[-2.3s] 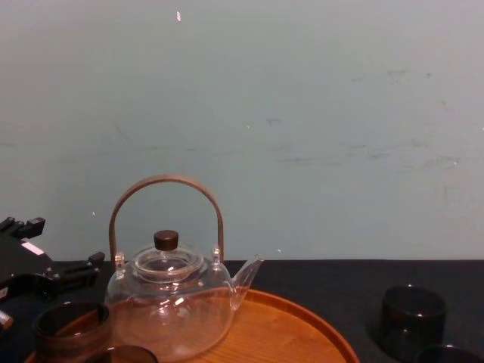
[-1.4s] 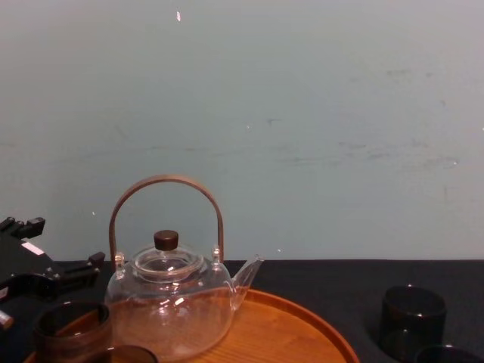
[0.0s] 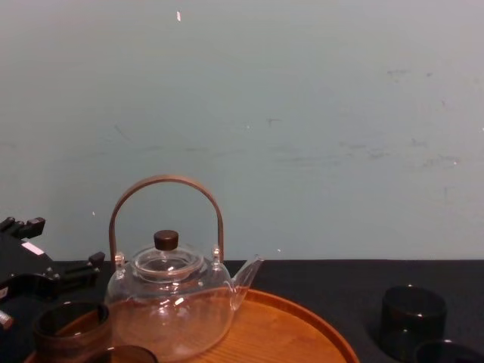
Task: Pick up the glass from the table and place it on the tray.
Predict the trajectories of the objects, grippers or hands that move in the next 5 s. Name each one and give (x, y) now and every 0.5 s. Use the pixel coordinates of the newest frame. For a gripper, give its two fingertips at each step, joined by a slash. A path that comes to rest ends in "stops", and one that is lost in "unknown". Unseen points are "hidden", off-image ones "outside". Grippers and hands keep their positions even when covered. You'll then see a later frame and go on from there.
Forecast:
dark tinted glass: (448, 355) (394, 346) (318, 343) (271, 347) (251, 356) (246, 359) stops
right gripper: outside (362, 361)/(403, 344) (283, 361)/(326, 338) (237, 361)/(282, 345) (217, 361)/(263, 360) (212, 361)/(257, 361) (202, 361)/(262, 361) (219, 361)/(274, 306) (311, 353)/(355, 307) (403, 343)/(435, 308) (451, 334)/(482, 306)

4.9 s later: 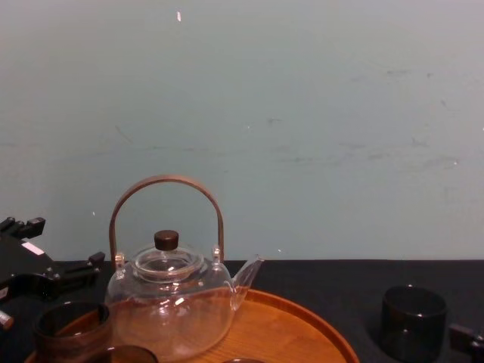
dark tinted glass: (413, 323) (413, 323) (413, 323) (413, 323) (413, 323) (413, 323) (413, 323) (413, 323) (412, 323) (396, 315) (350, 304)
right gripper: (453, 335)/(482, 307) (441, 331)/(482, 304) (441, 331)/(482, 304) (442, 328)/(482, 302) (423, 303)/(470, 282) (393, 307)/(441, 287) (389, 314)/(435, 294) (384, 322)/(430, 301) (383, 324)/(426, 305) (368, 315)/(410, 296) (322, 305)/(363, 284)

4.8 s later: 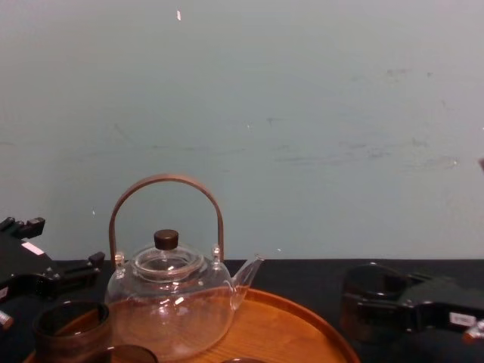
dark tinted glass: (374, 303) (315, 306) (293, 317) (282, 328) (280, 332) stops
right gripper: (346, 303)/(387, 284) (287, 306)/(327, 284) (265, 320)/(305, 295) (256, 335)/(294, 307) (253, 340)/(292, 310) (252, 341)/(292, 311) (252, 350)/(295, 317) (251, 331)/(295, 295) (266, 301)/(310, 267) (293, 275)/(336, 242) (358, 268)/(403, 239)

